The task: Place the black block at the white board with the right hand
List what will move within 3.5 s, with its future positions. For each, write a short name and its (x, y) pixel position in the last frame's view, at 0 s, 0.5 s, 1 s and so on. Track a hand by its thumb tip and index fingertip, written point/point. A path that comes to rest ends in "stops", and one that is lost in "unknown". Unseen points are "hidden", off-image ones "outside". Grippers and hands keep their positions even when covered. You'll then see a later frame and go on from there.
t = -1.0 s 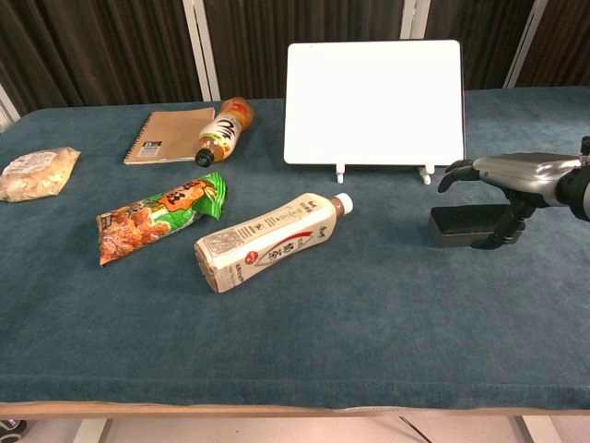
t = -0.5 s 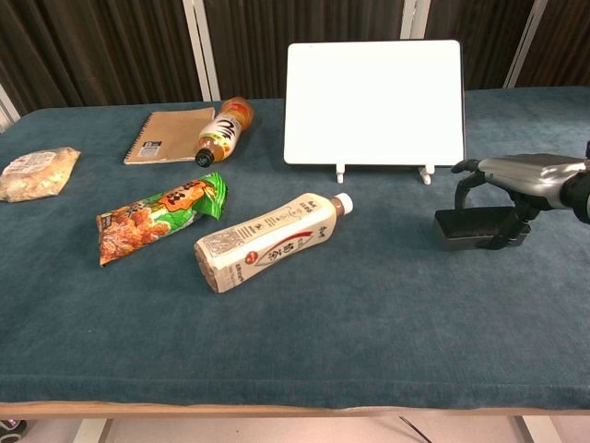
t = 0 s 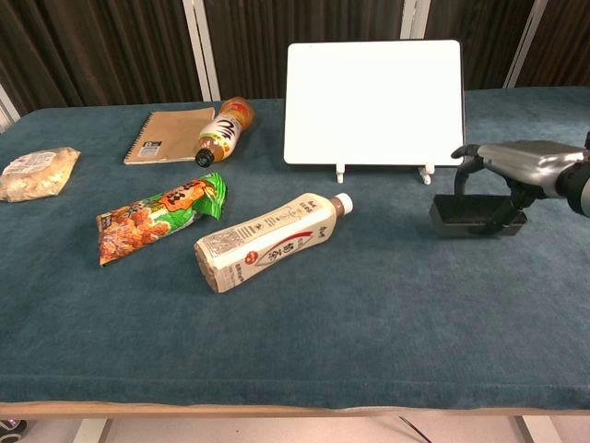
black rectangular block: (478, 215) (459, 111) (432, 93) (402, 111) (409, 115) (419, 115) (422, 118) (423, 119)
five-fingered robot hand: (472, 231)/(458, 198) (458, 130)/(445, 97) (434, 111)/(417, 75) (405, 130)/(387, 93) (411, 134)/(395, 97) (421, 135)/(401, 91) (427, 140)/(397, 82) (452, 130)/(427, 52)

